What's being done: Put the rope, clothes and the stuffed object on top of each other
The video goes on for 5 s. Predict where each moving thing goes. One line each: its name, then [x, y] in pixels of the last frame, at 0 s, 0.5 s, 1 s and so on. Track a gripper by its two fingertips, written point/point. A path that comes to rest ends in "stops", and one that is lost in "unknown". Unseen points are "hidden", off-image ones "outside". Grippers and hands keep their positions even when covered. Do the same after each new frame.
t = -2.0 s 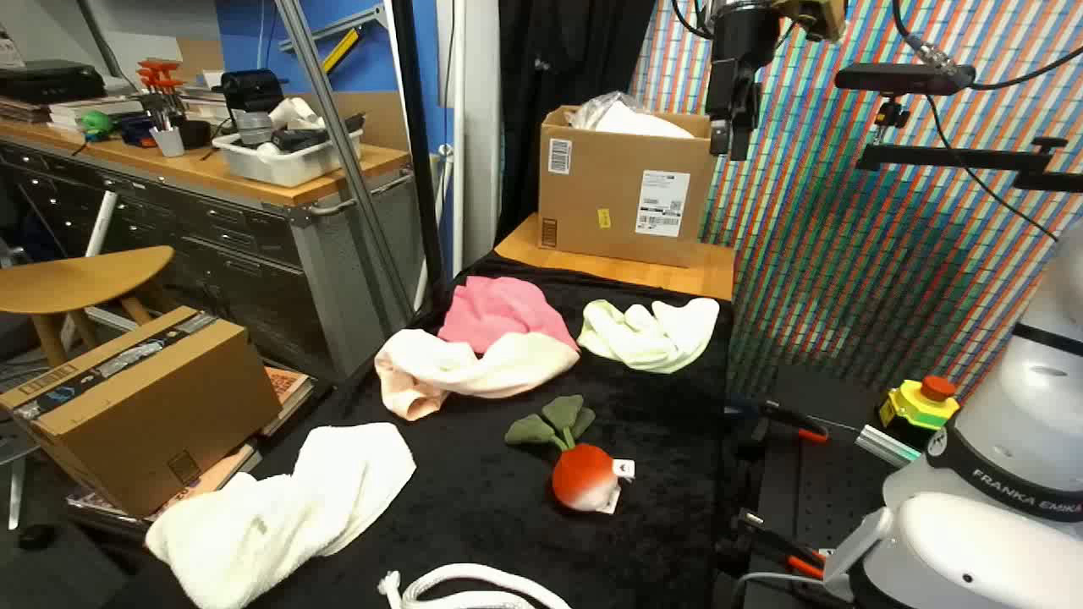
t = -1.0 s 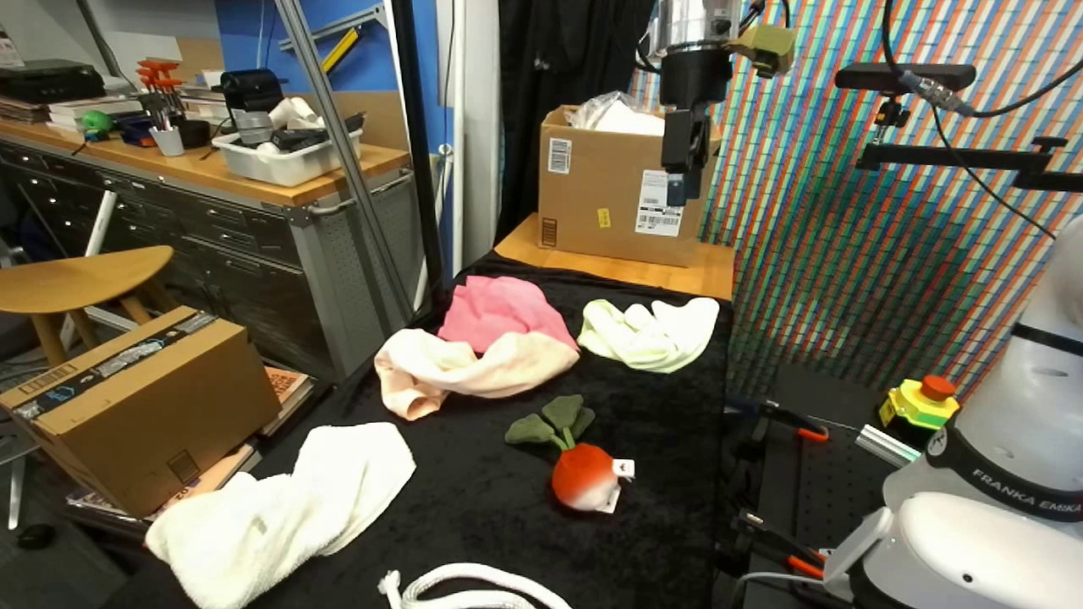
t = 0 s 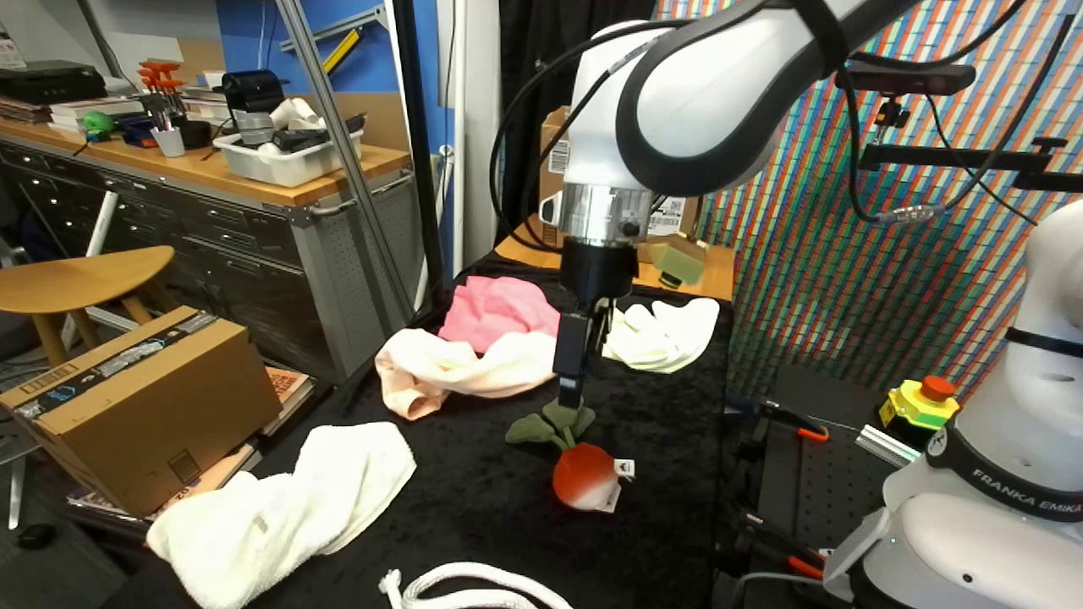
white rope: [474, 590] [474, 590] [474, 590] [474, 590] [474, 590] [473, 590] [471, 590] [466, 579] [456, 554] [442, 481] [425, 352]
gripper: [591, 370]/[571, 401] [580, 447]/[568, 499] [568, 472]/[563, 536] [526, 503]/[518, 575] [509, 526]/[500, 605] [507, 548]/outside [505, 574]/outside [498, 596]/[498, 604] [484, 561]/[484, 568] [449, 428]/[447, 433] [437, 295]/[434, 298]

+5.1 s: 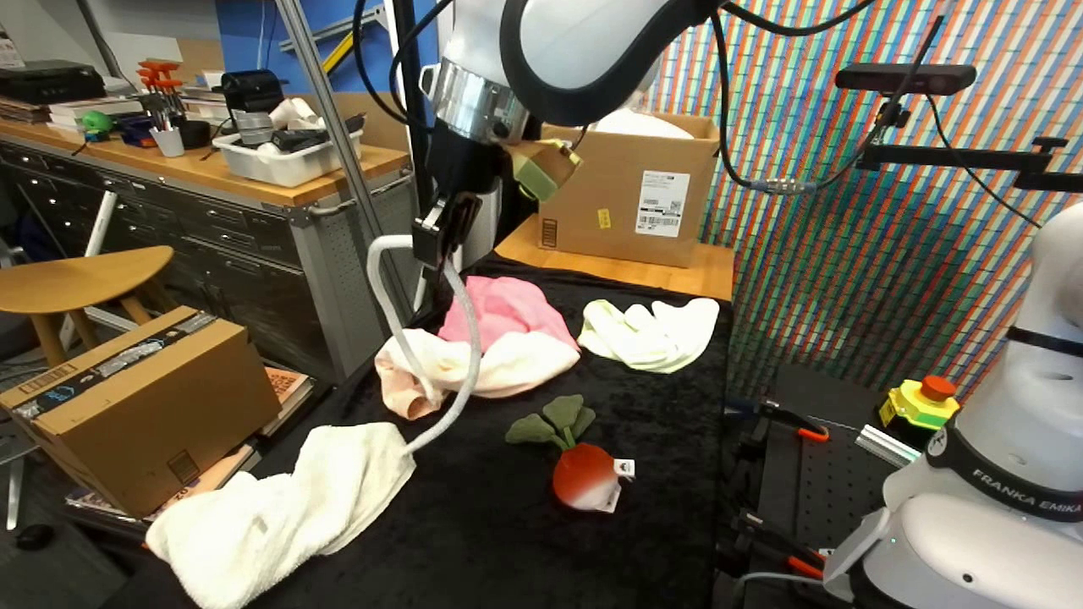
white rope: [423, 335] [448, 287] [474, 239] [534, 214] [603, 231] [632, 258] [636, 277] [639, 296] [634, 301] stops
gripper: [434, 281]/[431, 283] [438, 209]/[435, 211] [474, 177]/[471, 178] [540, 167]/[537, 168] [619, 174]/[616, 175] [640, 216]/[637, 216] [646, 276]/[643, 277] [655, 289]/[639, 297] [640, 257]/[612, 271] [601, 237]/[576, 253] [570, 271]/[551, 292]

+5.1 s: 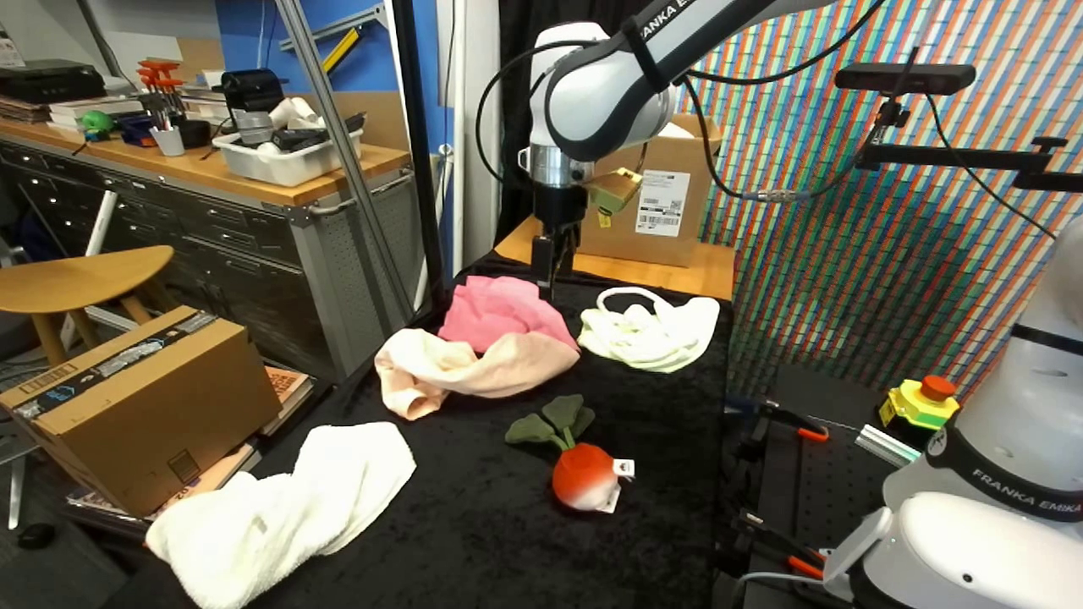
gripper: [565, 276]/[547, 298] [541, 312]/[527, 338] [506, 327]/[495, 359] [473, 336]/[463, 371] [465, 351]/[457, 388] [465, 358]/[460, 396] [465, 369]/[462, 408] [470, 341]/[467, 378] [474, 355]/[472, 392] [475, 365]/[473, 393] [478, 368]/[477, 374]

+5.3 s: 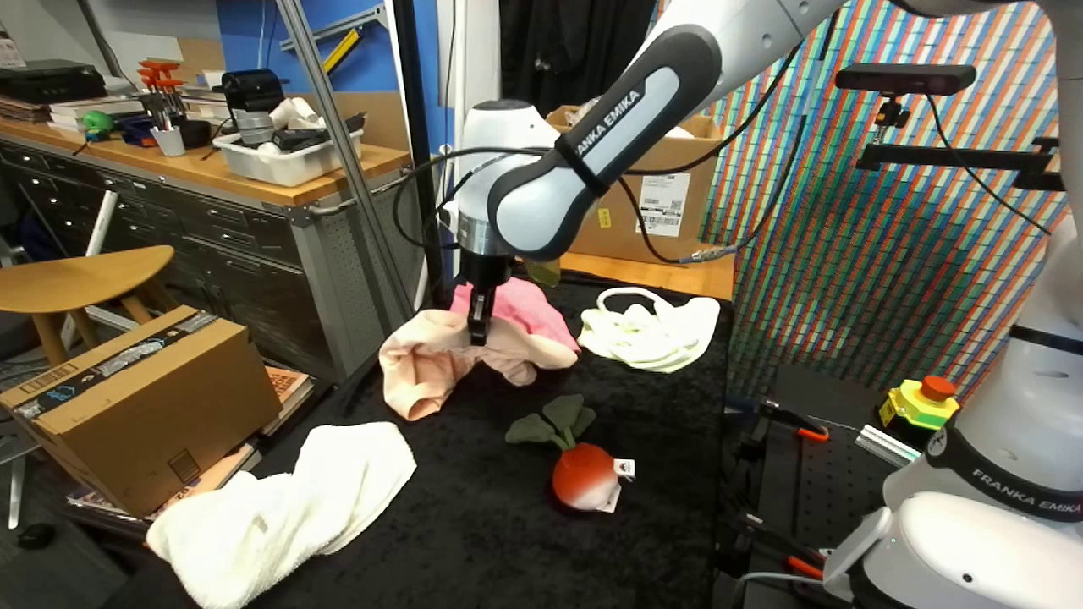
peach cloth: [465, 355] [528, 292] [590, 235] [651, 218] [677, 226] [671, 273] [656, 336] stops
gripper: [479, 339]/[478, 344] [531, 272]/[529, 275] [602, 183]/[601, 184] [666, 162]/[665, 162] [694, 176]/[693, 176] [692, 200]/[689, 200] [689, 202]/[677, 204] [657, 211]/[649, 218] [605, 254]/[610, 274] [544, 309]/[554, 341] [470, 378]/[472, 423]

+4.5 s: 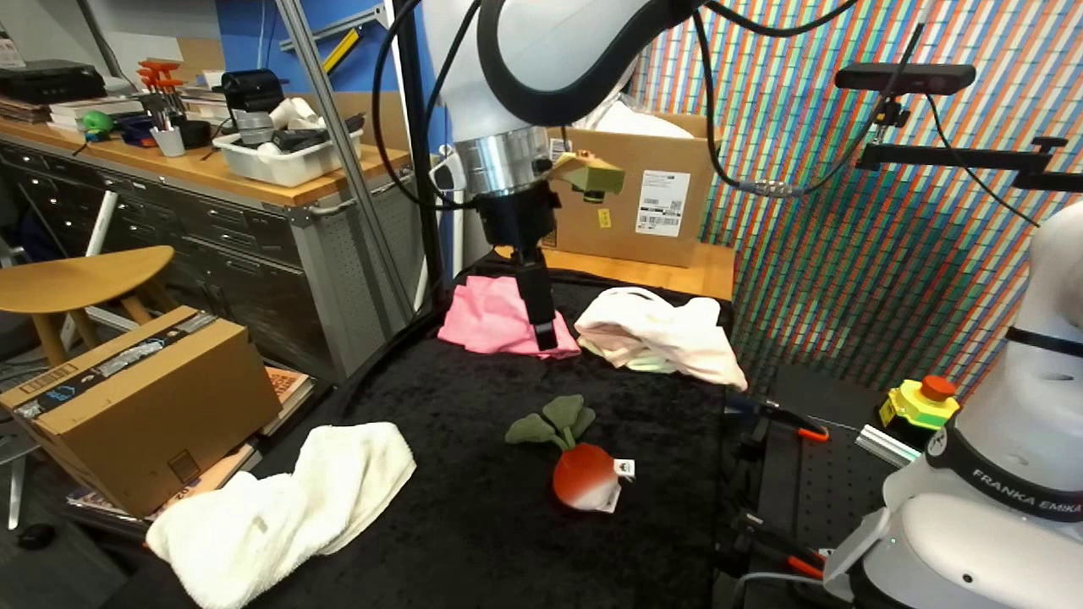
gripper: [540, 313]/[550, 346] [463, 382]/[465, 429] [376, 438]/[360, 498] [339, 470]/[315, 534] [328, 484]/[301, 549] [318, 493]/[290, 559] [316, 502]/[288, 568] [306, 494]/[277, 558] [299, 491]/[274, 551] [289, 510]/[279, 534] [278, 503]/[272, 515]

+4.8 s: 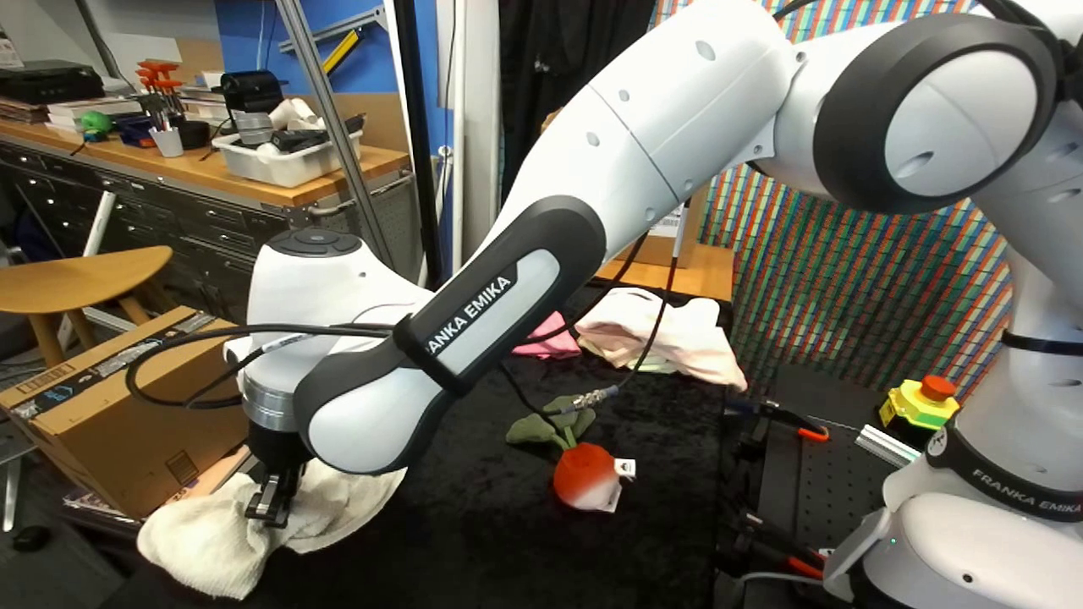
white towel: [271, 514] [269, 498] [379, 413] [487, 308] [562, 282] [624, 271] [639, 297] [640, 321] [642, 349] [640, 365] [640, 365]
gripper: [283, 512]/[278, 524] [279, 471]/[273, 482] [380, 367]/[376, 374] [495, 261]/[491, 265] [591, 216]/[587, 217] [641, 227]/[637, 227] [648, 259]/[643, 260] [644, 268]/[629, 271] [635, 252]/[604, 255] [607, 289]/[583, 299] [610, 341]/[600, 361]

